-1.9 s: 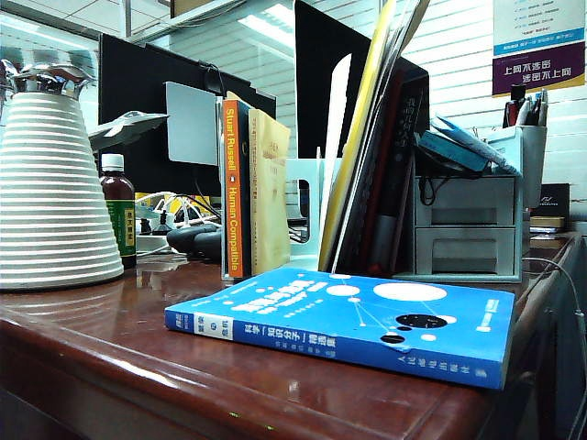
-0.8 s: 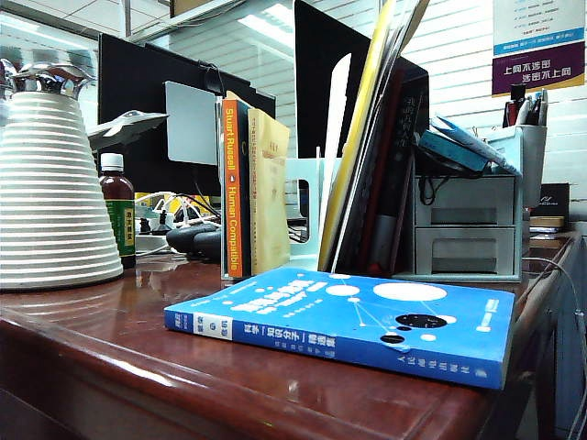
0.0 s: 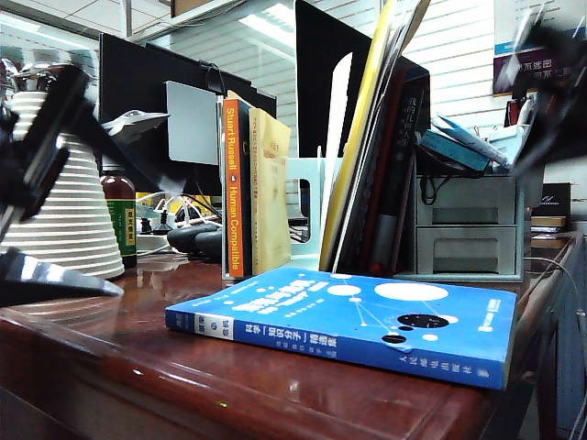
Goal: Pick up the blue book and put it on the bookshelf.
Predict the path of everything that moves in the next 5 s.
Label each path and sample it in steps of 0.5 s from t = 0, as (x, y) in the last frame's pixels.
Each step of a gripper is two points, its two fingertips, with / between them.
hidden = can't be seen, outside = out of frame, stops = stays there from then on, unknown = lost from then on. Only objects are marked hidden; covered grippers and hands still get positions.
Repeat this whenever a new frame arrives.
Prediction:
blue book: (352, 321) (352, 321) (355, 321) (359, 321) (362, 322) (362, 322) (351, 328) (334, 324) (321, 316) (322, 295) (319, 258)
robot's left gripper: (121, 293)/(173, 197) (116, 318)/(172, 219) (152, 340)/(214, 240) (209, 338)/(267, 243) (214, 330)/(269, 237) (212, 337)/(269, 242) (210, 346)/(270, 247) (215, 339)/(273, 243) (222, 325)/(275, 232) (267, 312)/(314, 217) (286, 237)/(290, 228)
robot's right gripper: (514, 175)/(514, 175) (474, 240)/(474, 240) (478, 273)/(478, 273) (464, 288)/(464, 288) (455, 290)/(455, 290) (483, 279)/(483, 279) (453, 311)/(453, 311) (425, 308)/(425, 308) (409, 298)/(409, 298) (407, 298)/(407, 298) (413, 271)/(413, 271)

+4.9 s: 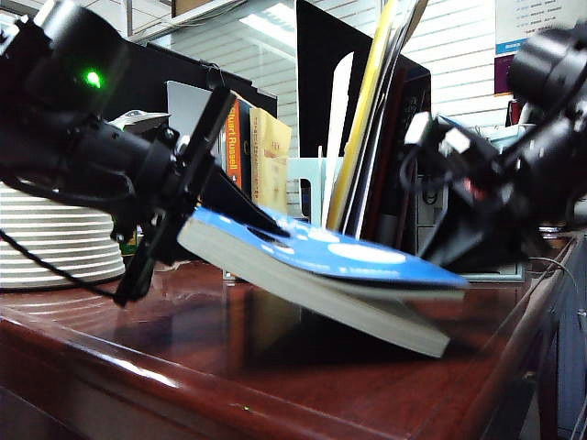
blue book: (323, 274) (290, 147) (257, 20) (258, 22) (273, 44) (289, 59) (291, 74) (279, 63) (286, 92) (291, 140) (295, 181)
robot's left gripper: (286, 245)/(291, 235) (273, 92)/(276, 81) outside outside (260, 18)/(266, 16) (278, 32)/(284, 30) (279, 75)/(285, 74) (270, 50)/(276, 49) (279, 79)/(286, 78) (283, 83)/(306, 76) outside
robot's right gripper: (411, 280)/(411, 280) (442, 176)/(442, 176) (456, 52)/(456, 52) (458, 10)/(458, 10) (451, 6)/(451, 6) (448, 4)/(448, 4) (448, 2)/(448, 2) (448, 2)/(448, 2) outside outside outside

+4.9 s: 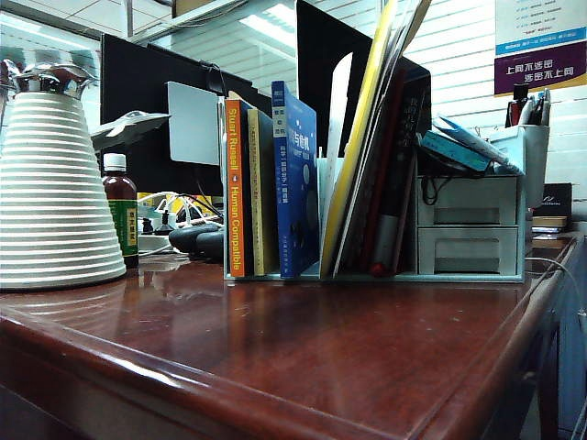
blue book: (295, 181) (295, 181) (290, 182) (280, 184) (287, 184) (292, 184) stops
robot's left gripper: outside (285, 95)/(307, 90) (275, 136)/(311, 130) (278, 127)/(306, 122) (248, 124)/(277, 121) (273, 132)/(278, 131) (268, 142)/(299, 135) outside outside (73, 67)/(74, 66) (76, 88)/(78, 87)
robot's right gripper: outside outside outside outside outside outside outside outside outside (571, 58)/(571, 58) (564, 100)/(564, 100)

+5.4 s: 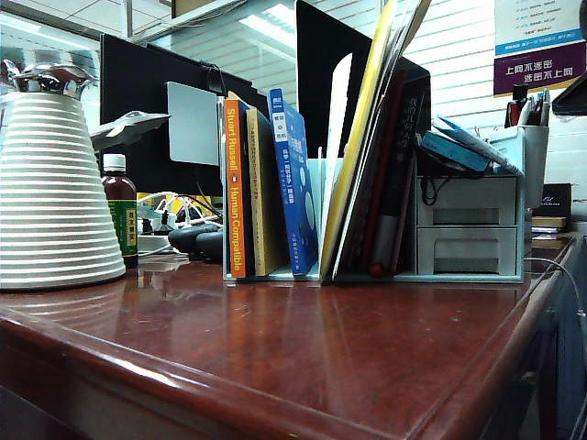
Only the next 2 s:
robot's right gripper: (563, 101)/(563, 101) (563, 103)/(563, 103) (563, 103)/(563, 103) (563, 103)/(563, 103) outside

